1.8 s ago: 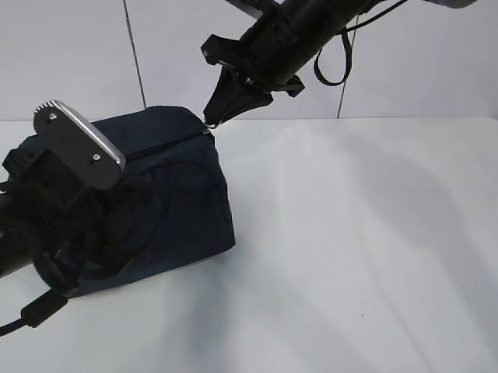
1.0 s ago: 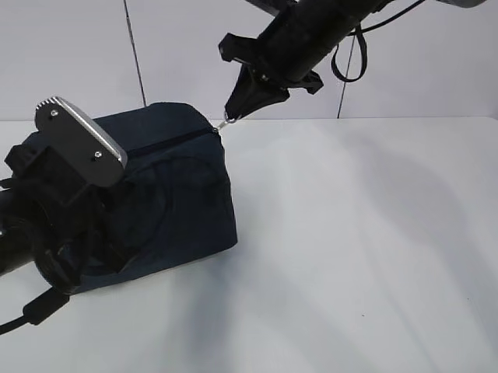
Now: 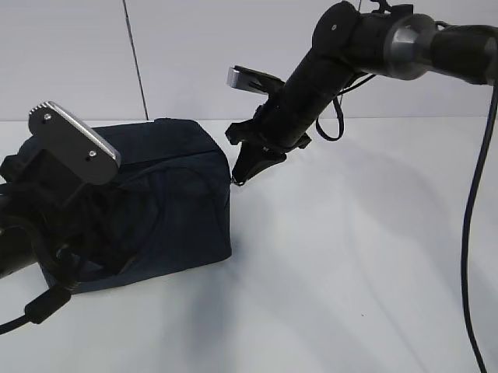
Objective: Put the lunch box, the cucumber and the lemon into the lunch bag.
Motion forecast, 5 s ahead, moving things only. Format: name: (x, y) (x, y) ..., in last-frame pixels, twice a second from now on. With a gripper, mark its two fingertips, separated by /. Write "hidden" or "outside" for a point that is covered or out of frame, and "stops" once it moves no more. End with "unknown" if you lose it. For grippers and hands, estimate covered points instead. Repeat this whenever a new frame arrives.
dark navy lunch bag: (126, 204) (122, 202) (120, 203) (120, 206) (120, 208) (120, 211) (120, 214) stops
robot's left gripper: (125, 192)/(125, 192) (116, 187)/(116, 187) (116, 194)/(117, 194) (112, 198)/(112, 198) (118, 205)/(119, 205) (123, 214)/(123, 215) (128, 222)/(128, 223) stops
robot's right gripper: (243, 176)/(243, 176) (239, 174)/(239, 174) (245, 169)/(251, 160) (267, 172)/(271, 161) (262, 198)/(264, 187) (271, 181)/(273, 169) (374, 144)/(384, 129) (437, 42)/(462, 31) outside outside outside

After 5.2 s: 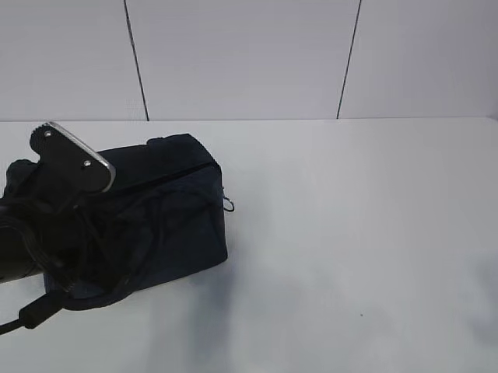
dark navy lunch bag: (118, 217) (118, 217) (118, 217) (118, 217) (128, 211) (143, 195) (136, 192) (138, 206) (137, 218) stops
robot's left gripper: (127, 226)/(128, 227) (128, 227)/(128, 227) (127, 227)/(127, 227) (124, 227)/(124, 227) (129, 214)/(129, 214) (163, 148)/(163, 148) (126, 143)/(126, 143) (124, 149)/(147, 175) (128, 169)/(145, 197) (87, 140)/(101, 166) outside

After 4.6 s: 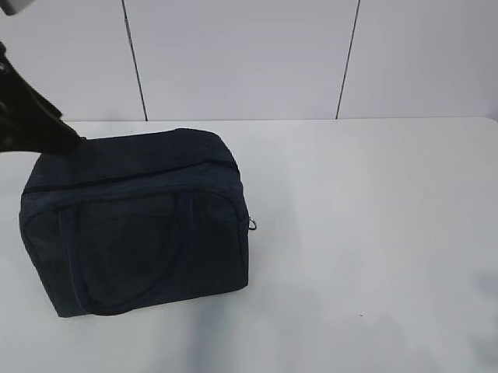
robot's left gripper: (62, 126)/(79, 148) outside outside outside outside stops

